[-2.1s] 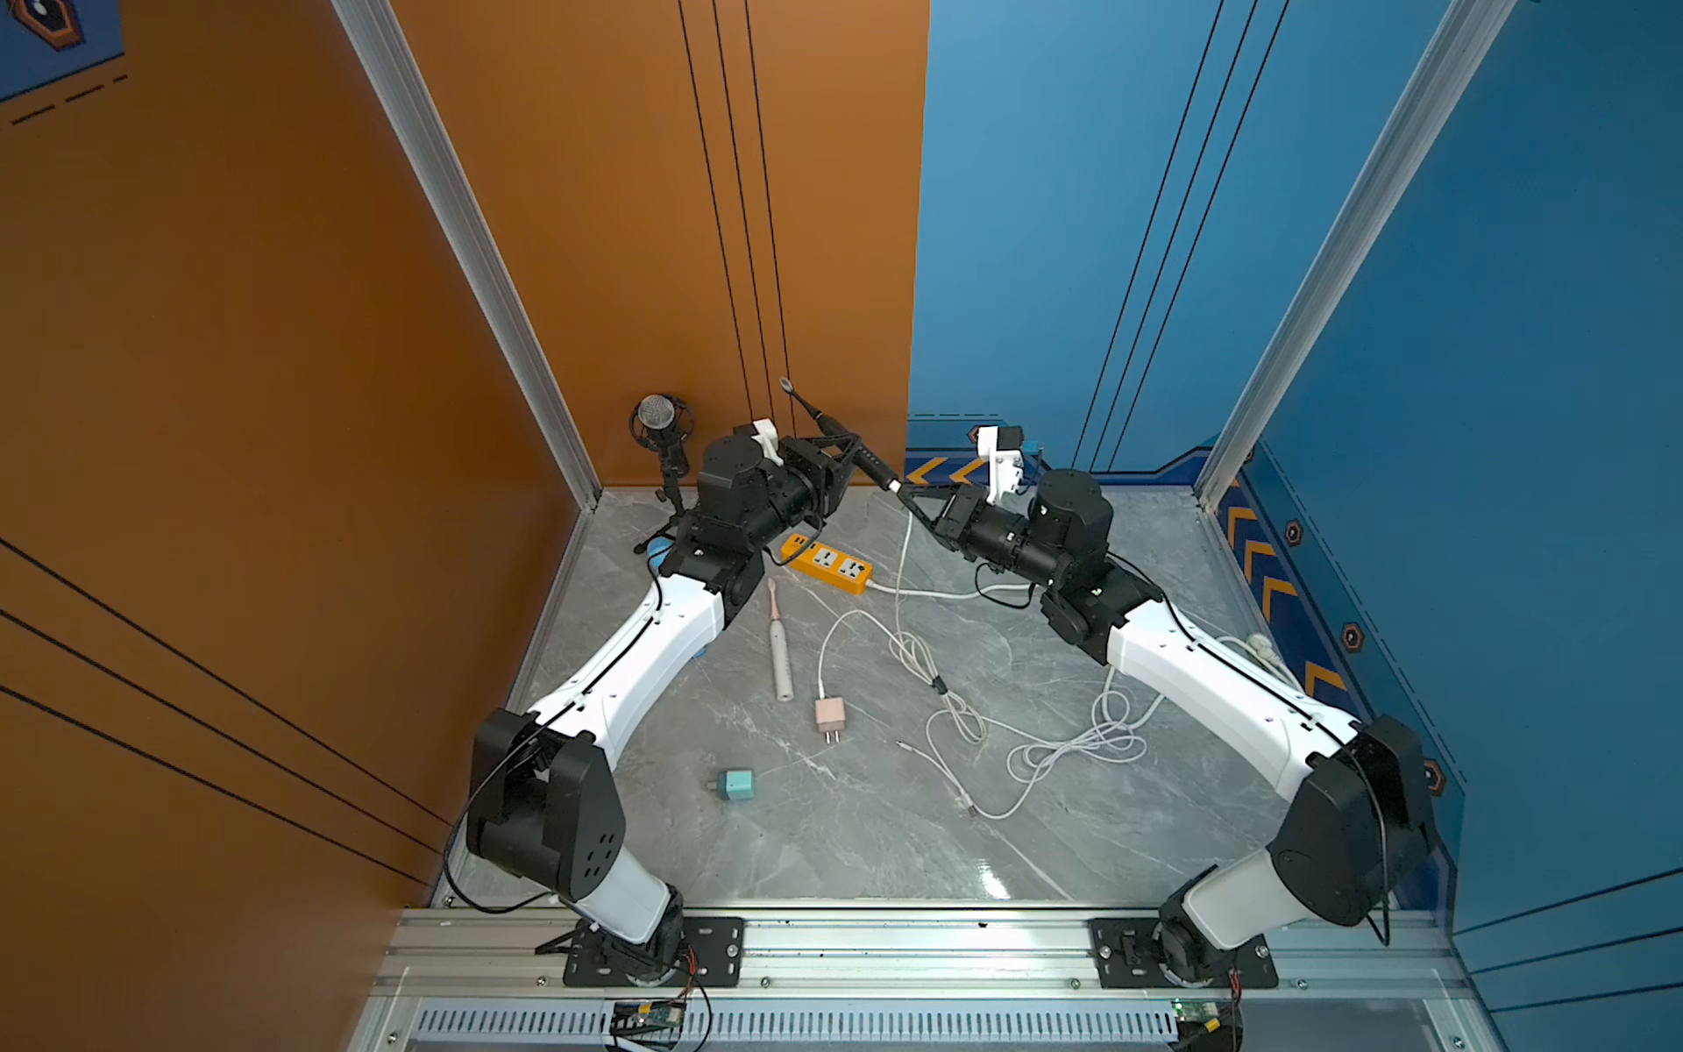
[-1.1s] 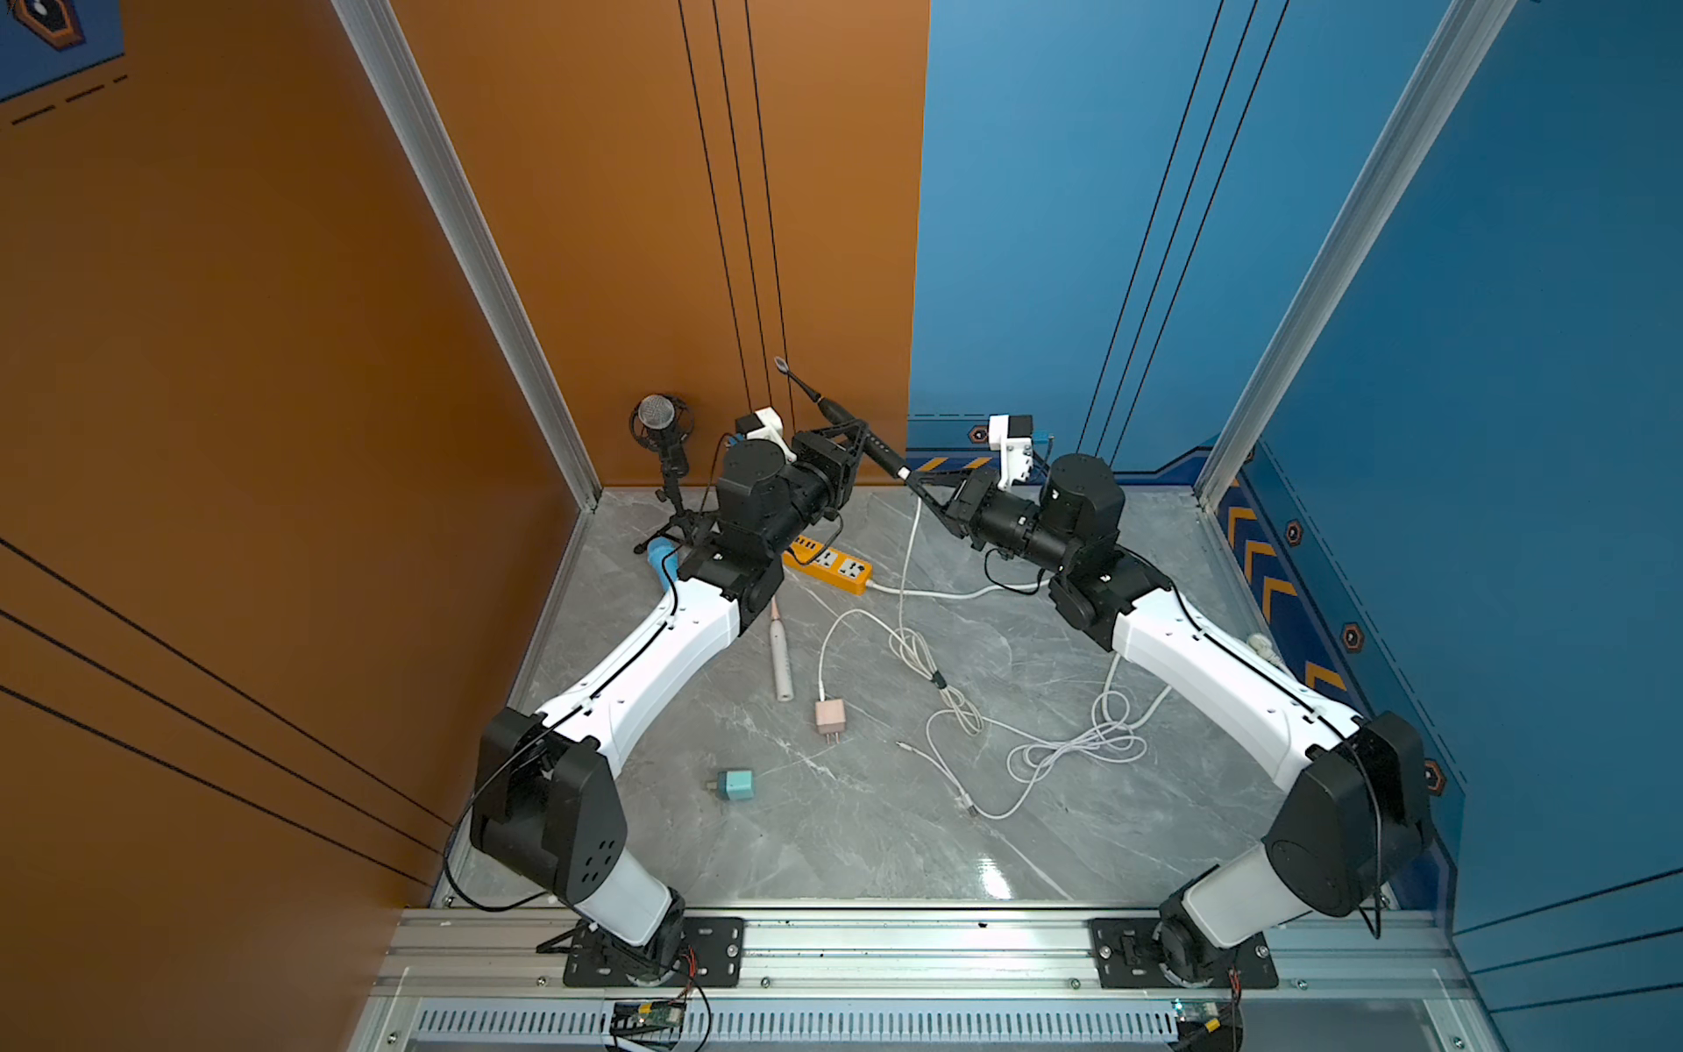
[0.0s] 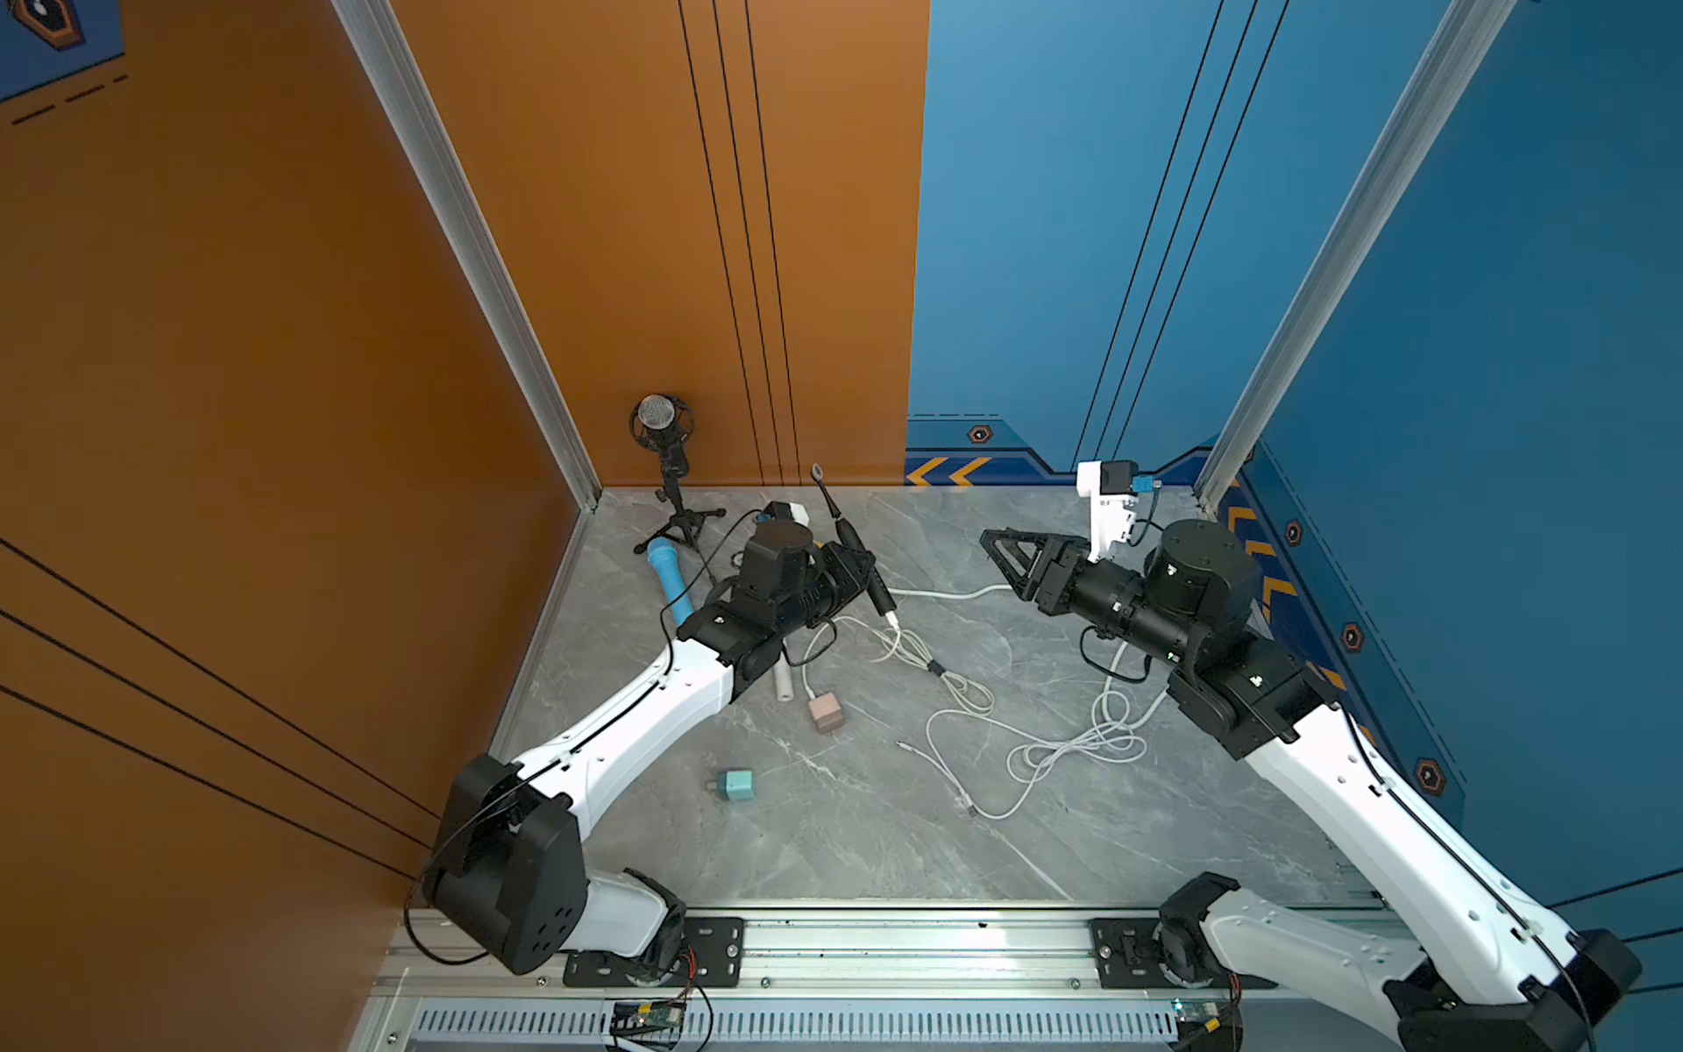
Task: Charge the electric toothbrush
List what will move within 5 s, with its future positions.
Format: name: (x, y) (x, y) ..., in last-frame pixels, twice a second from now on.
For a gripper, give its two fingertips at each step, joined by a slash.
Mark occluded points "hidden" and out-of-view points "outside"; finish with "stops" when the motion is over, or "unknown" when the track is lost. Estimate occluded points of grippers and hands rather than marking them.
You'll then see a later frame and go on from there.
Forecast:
black electric toothbrush: (855, 547) (881, 639) (997, 660) (1005, 677) (1012, 694) stops
pink charger plug: (823, 710) (820, 713) (820, 713) (820, 713) (820, 713) (820, 713) hidden hidden (886, 565) (891, 568) (886, 521)
bundled off-white charging cable: (926, 671) (939, 684) (934, 681) (936, 672) (939, 663) (931, 657) (933, 655) (941, 639) (968, 615) (976, 621) (952, 605)
robot's left gripper: (862, 566)/(872, 557) (889, 642)/(901, 634) (983, 667)/(994, 677) (997, 679)/(1002, 708) (934, 594)/(970, 631) (786, 709)/(837, 709) (806, 718)/(838, 717) (810, 624)/(840, 629) (871, 560)/(896, 581) (885, 548)/(912, 577) (782, 530)/(848, 572)
robot's right gripper: (984, 536)/(1004, 537) (997, 559)/(1023, 563) (1032, 559)/(1061, 564) (1037, 560)/(1067, 565) (1035, 562)/(1065, 568) (1013, 570)/(1043, 576) (1019, 568)/(1049, 574) (1007, 562)/(1036, 568) (920, 554)/(939, 558) (893, 552)/(902, 552) (884, 516)/(896, 508)

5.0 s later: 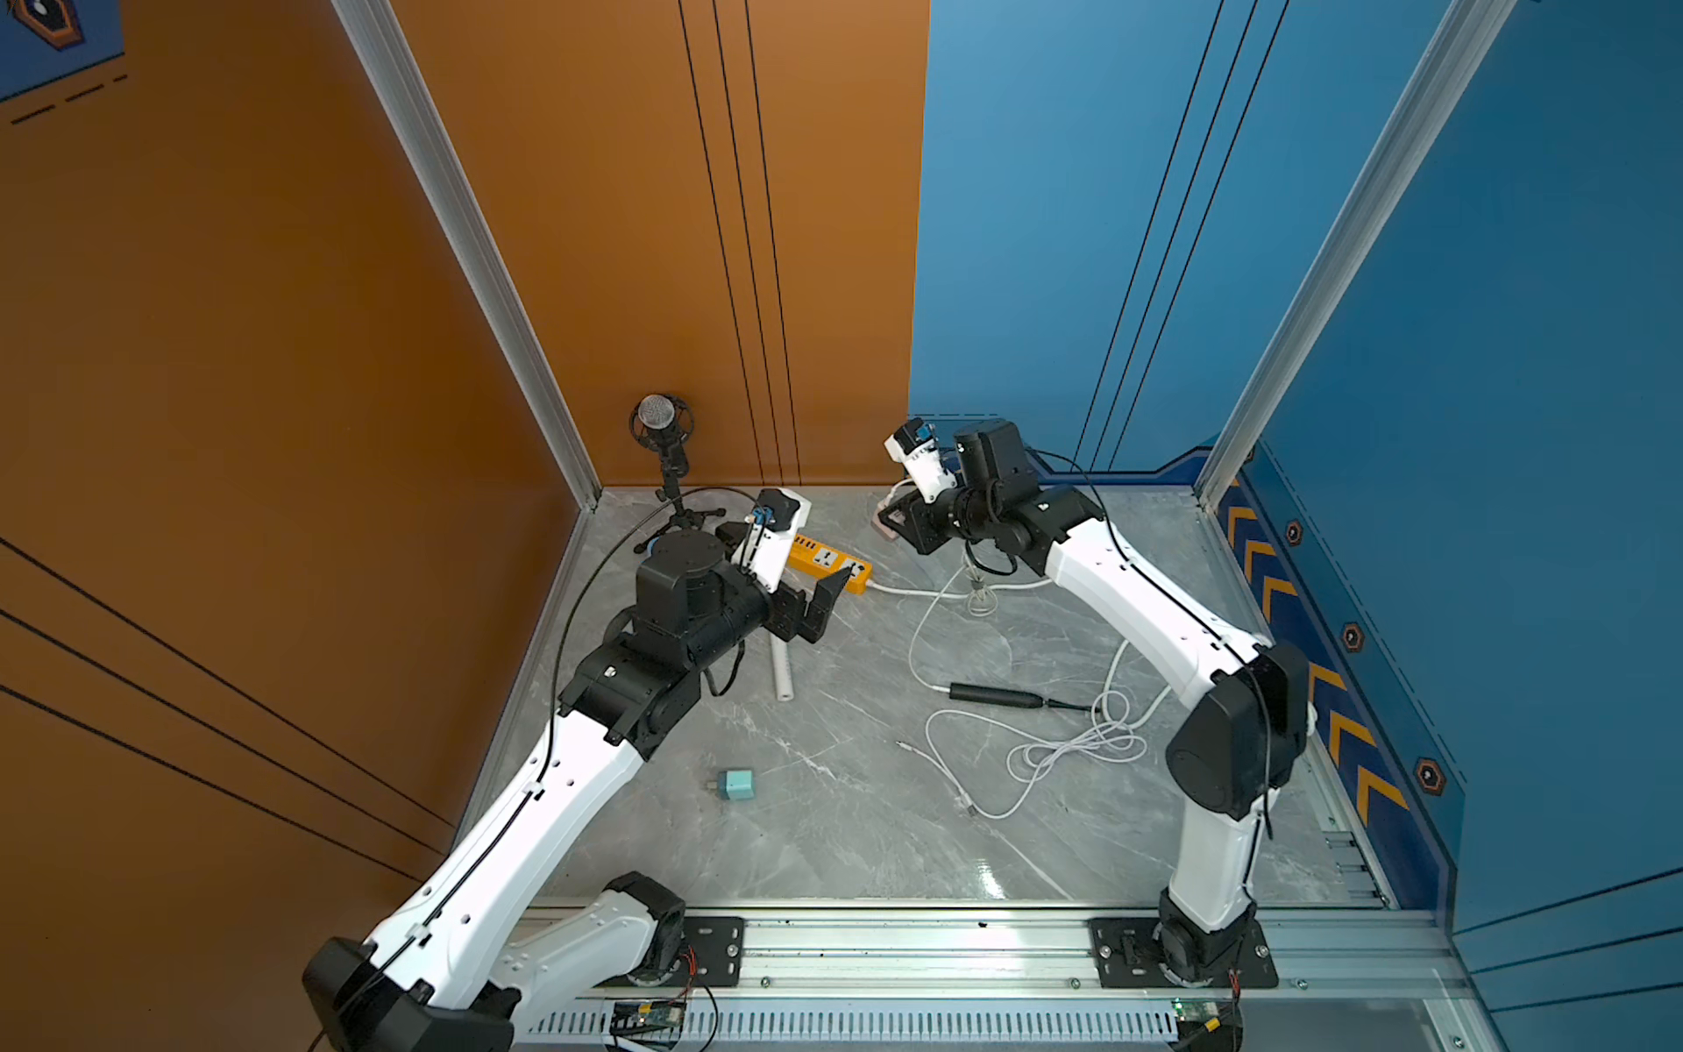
pink charger plug: (886, 521) hidden (847, 558) (847, 558) hidden hidden (965, 636) (964, 622) (962, 597) (961, 573) (960, 563)
orange power strip: (826, 563) (826, 563) (826, 563) (826, 562) (827, 560) (852, 579) (910, 626) (935, 628) (936, 601) (938, 574) (939, 563)
bundled off-white charging cable: (952, 605) (936, 601) (923, 604) (919, 605) (919, 605) (939, 611) (984, 627) (1003, 626) (1005, 614) (1006, 602) (1007, 597)
robot's left gripper: (782, 530)/(848, 572) (722, 571)/(789, 603) (731, 574)/(794, 607) (734, 575)/(796, 609) (732, 576)/(794, 607) (733, 580)/(795, 606) (747, 586)/(807, 610) (746, 586)/(807, 609) (744, 586)/(806, 609) (831, 630)/(880, 654) (947, 754)/(984, 766)
robot's right gripper: (884, 516)/(896, 508) (855, 547)/(864, 538) (842, 556)/(850, 547) (839, 561)/(846, 552) (842, 563)/(850, 553) (861, 555)/(888, 538) (905, 585)/(932, 572) (911, 551)/(938, 539) (910, 575)/(937, 564) (961, 560)/(997, 553) (1118, 603)/(1168, 624)

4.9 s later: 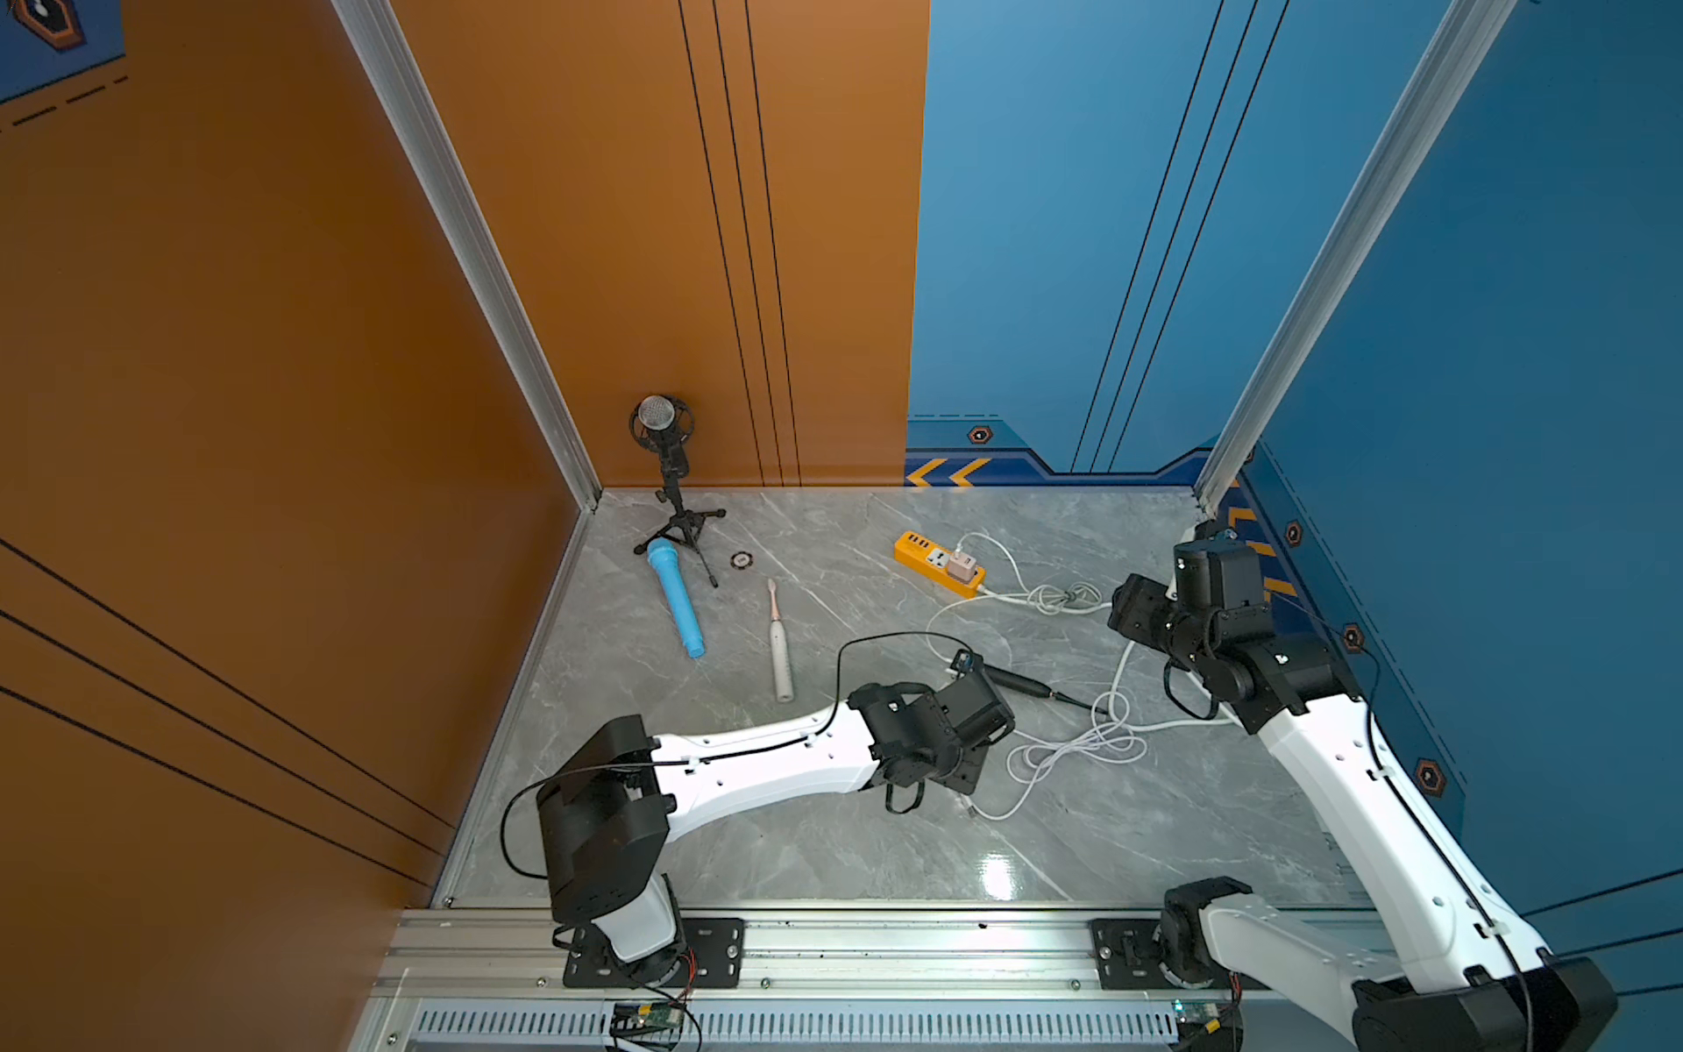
white USB cable: (1047, 755) (1047, 755) (1049, 757) (1049, 757) (1044, 754) (1010, 741) (945, 719) (919, 702) (947, 686) (957, 676) (959, 674)
robot's left gripper: (936, 741)/(974, 756) (948, 782)/(978, 790) (940, 801)/(964, 807) (931, 811)/(950, 818) (928, 806)/(932, 808) (892, 593)/(895, 597) (927, 580)/(929, 585) (933, 578)/(934, 583) (927, 553)/(944, 621) (916, 572)/(937, 636) (932, 584)/(943, 621)
robot's right gripper: (1116, 593)/(1164, 612) (1121, 606)/(1172, 629) (1120, 610)/(1170, 632) (1108, 613)/(1158, 634) (1094, 614)/(1143, 635) (1000, 599)/(1024, 622) (953, 585)/(964, 604) (937, 577)/(944, 593) (946, 577)/(947, 579) (964, 586)/(966, 587) (959, 595)/(961, 595)

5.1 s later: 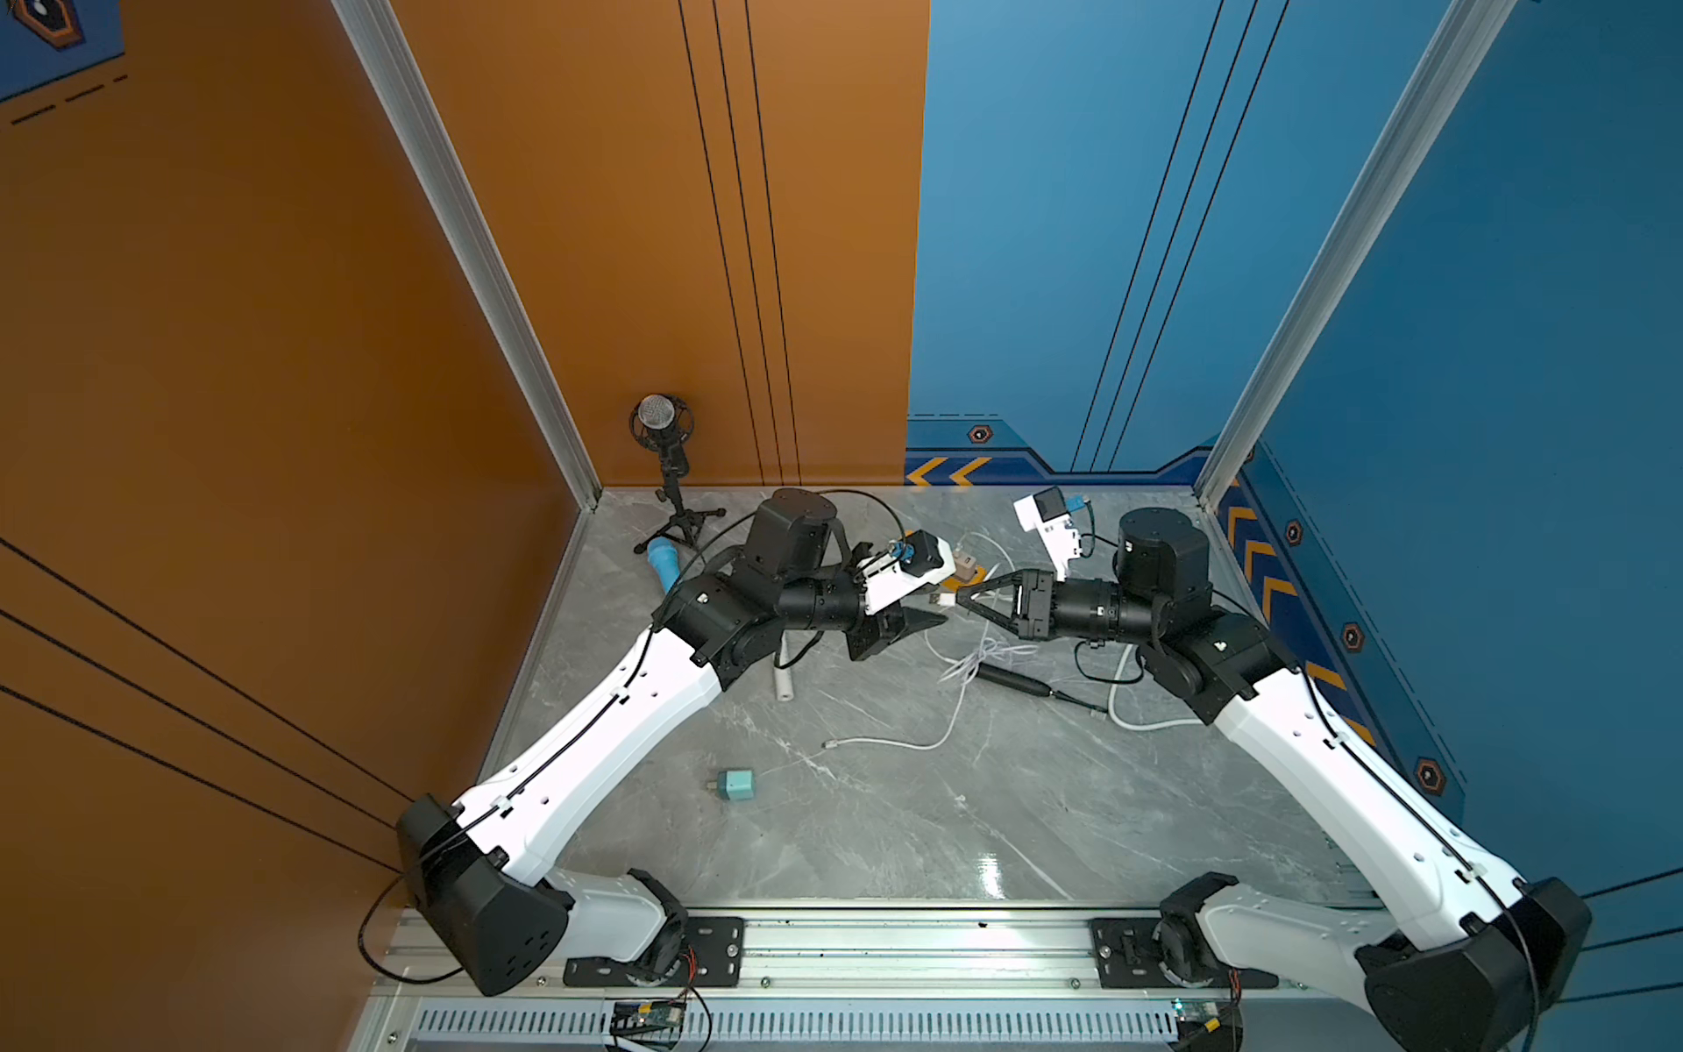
teal charger plug: (736, 784) (736, 784) (736, 784) (736, 784) (736, 784) (736, 784) (736, 784) (736, 784) (749, 771) (830, 635) (874, 600)
white USB cable: (960, 673) (960, 681) (963, 684) (963, 684) (984, 689) (991, 692) (999, 694) (1007, 697) (1009, 697) (997, 697) (956, 684)
robot's left gripper: (936, 589)/(944, 619) (942, 605)/(945, 615) (941, 604)/(943, 615) (941, 603)/(944, 616) (768, 612)/(812, 620) (743, 709)/(768, 751) (746, 748)/(753, 795) (731, 770)/(736, 804) (743, 768)/(747, 787) (820, 614)/(830, 632) (871, 591)/(879, 612)
robot's right gripper: (958, 596)/(959, 596) (957, 602)/(958, 602) (948, 604)/(952, 604) (945, 603)/(946, 603) (983, 576)/(985, 576) (979, 579)/(981, 579) (998, 578)/(1000, 578) (996, 589)/(998, 589) (999, 587)/(1000, 587) (970, 591)/(972, 591) (912, 575)/(913, 575)

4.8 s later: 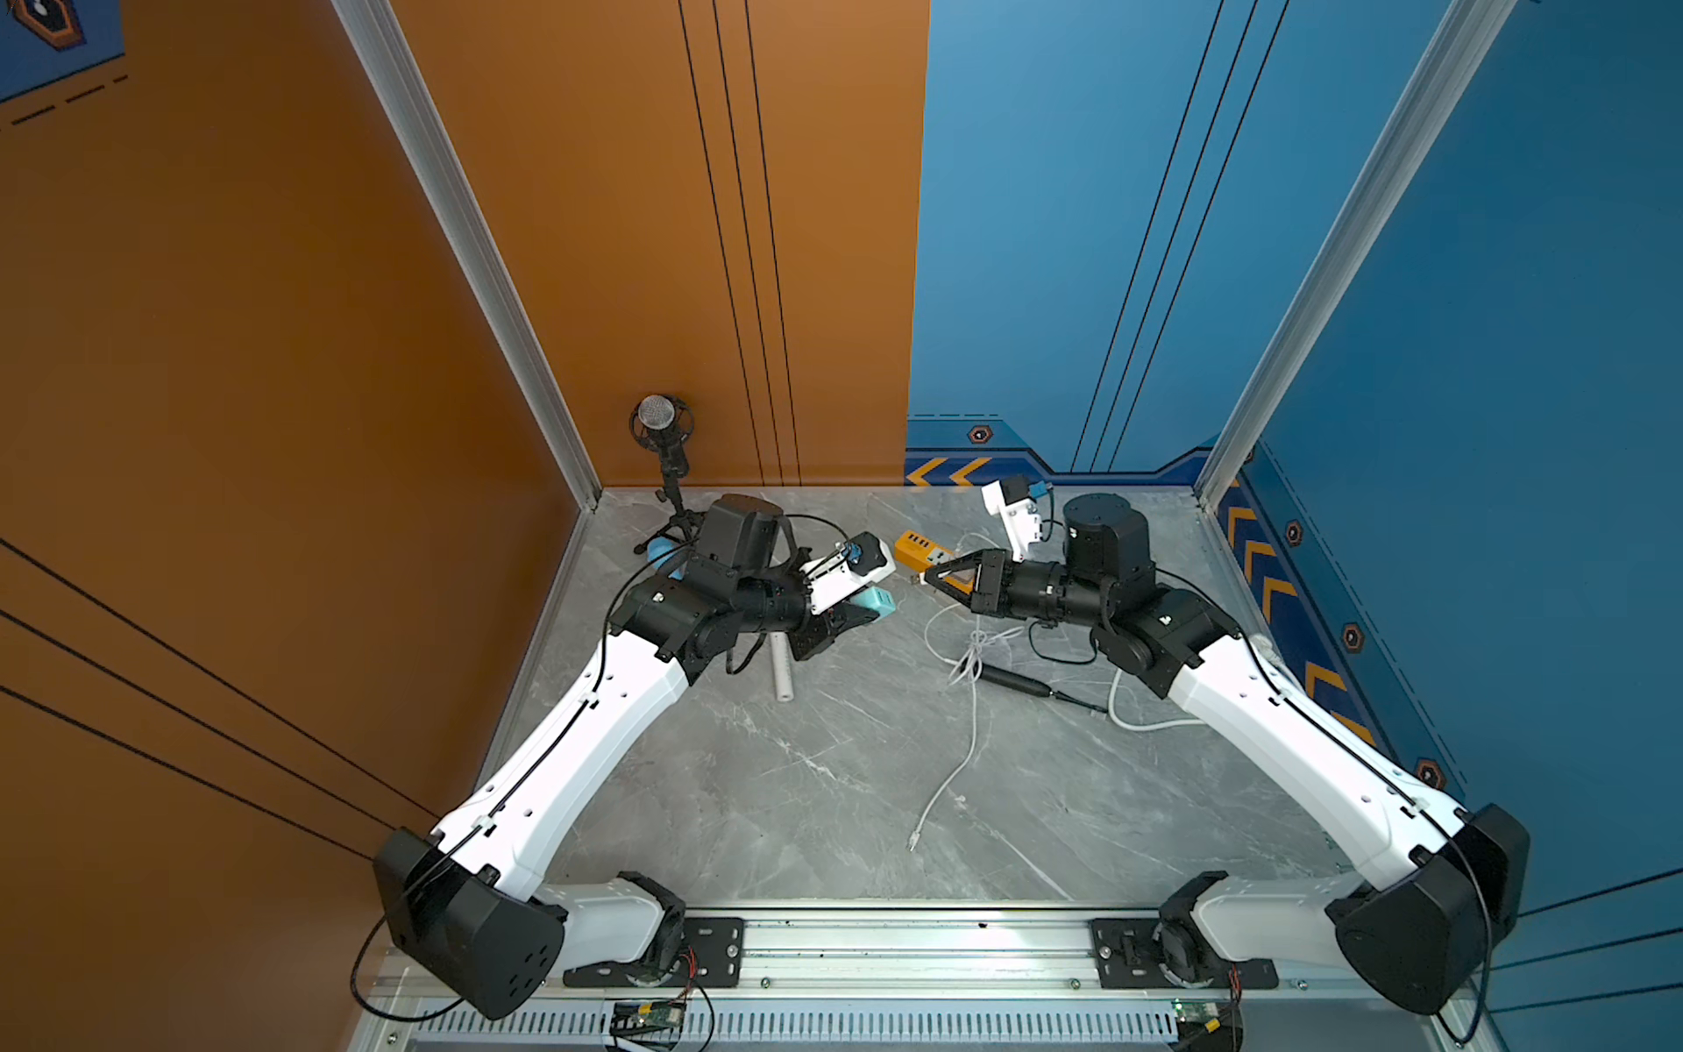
white USB cable: (965, 684) (941, 684) (940, 685) (939, 686) (941, 686) (1034, 703) (1053, 707) stops
robot's left gripper: (866, 593)/(874, 614) (873, 589)/(879, 610) (873, 588)/(879, 610) (880, 595)/(885, 618) (883, 583)/(890, 606) (840, 614)/(848, 632) (846, 609)/(854, 624) (858, 643)/(870, 669) (861, 645)/(892, 693) (861, 663)/(887, 694) (870, 669)/(885, 689)
robot's right gripper: (928, 575)/(930, 575) (899, 577)/(900, 578) (899, 585)/(900, 585) (904, 595)/(905, 595) (906, 581)/(907, 581) (1027, 580)/(1029, 580) (1024, 599)/(1026, 600) stops

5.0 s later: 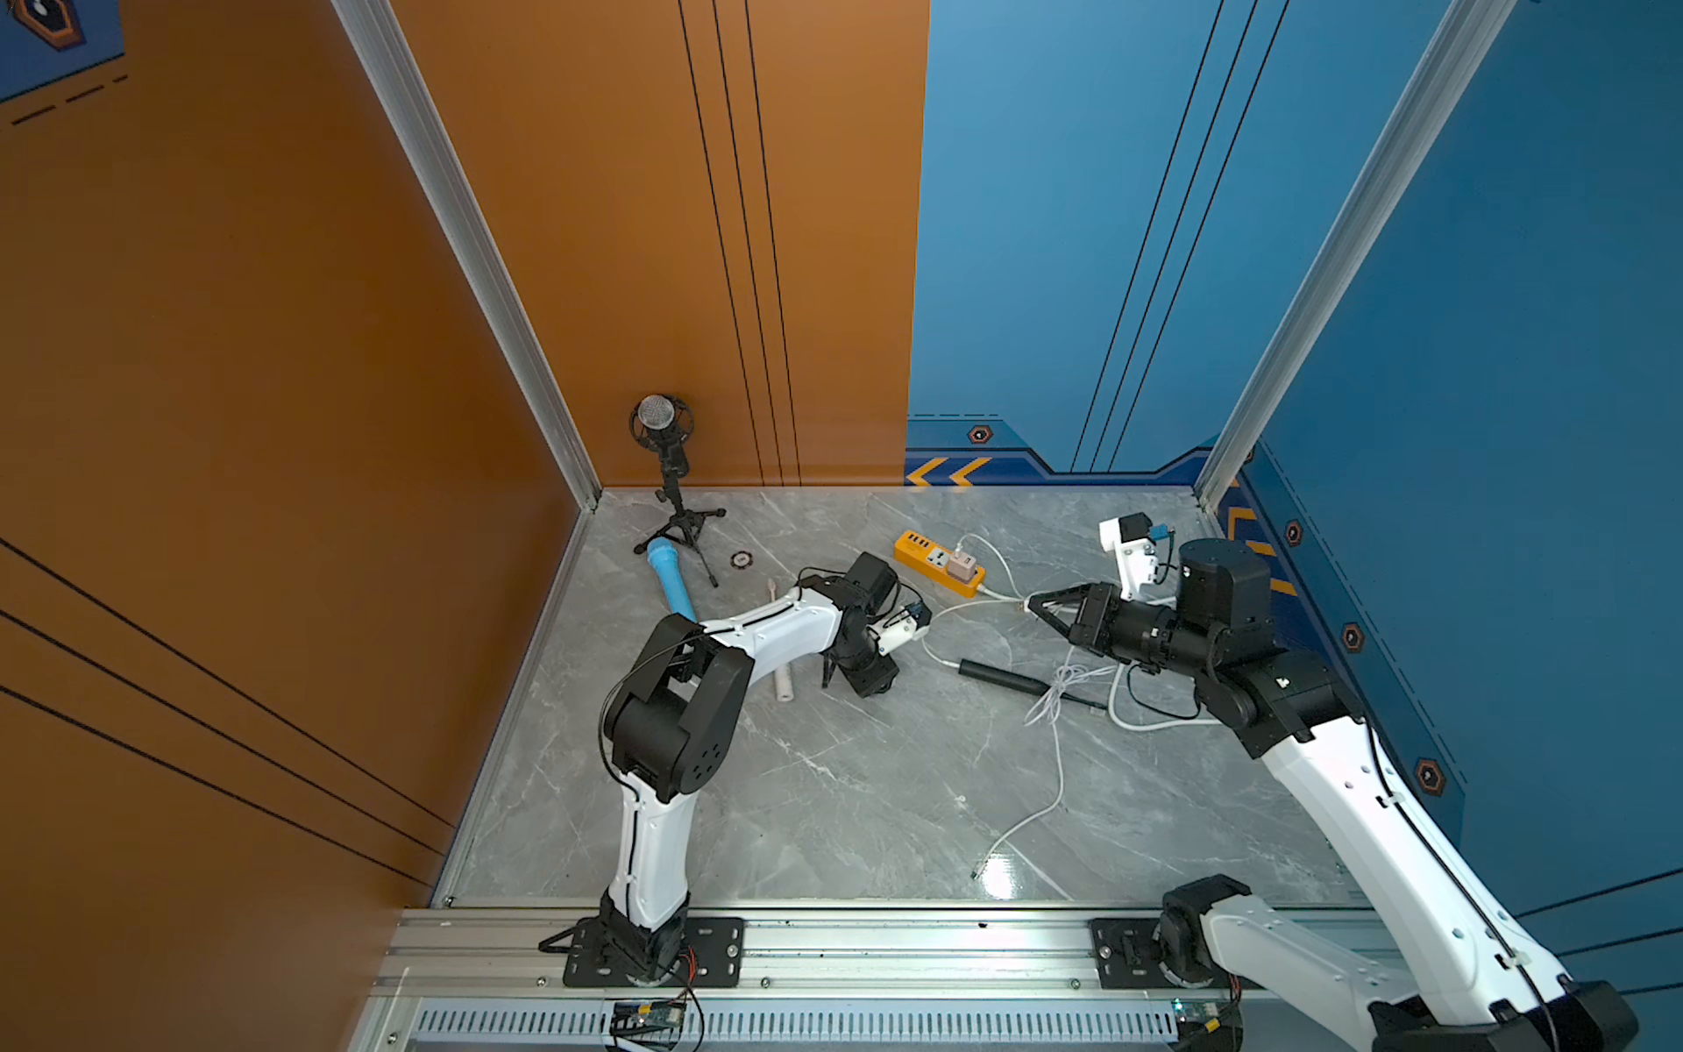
white USB cable: (1055, 707) (1047, 681) (1024, 656) (988, 654) stops
robot's left gripper: (870, 669)/(885, 689) (868, 627)/(882, 650) (902, 521)/(906, 550) (909, 502)/(910, 528) (901, 488)/(907, 514) (901, 487)/(907, 514) (904, 488)/(909, 514) (906, 488)/(911, 515) (906, 487)/(910, 513) (910, 491)/(913, 517) (918, 510)/(919, 536)
robot's right gripper: (1033, 603)/(1034, 603) (1051, 592)/(1053, 593) (1003, 527)/(1004, 529) (960, 508)/(960, 510) (946, 505)/(946, 507) (943, 503)/(944, 505) (946, 502)/(947, 504) (946, 499)/(946, 502) (943, 497)/(943, 500) (938, 498)/(939, 501) (935, 515)/(936, 517)

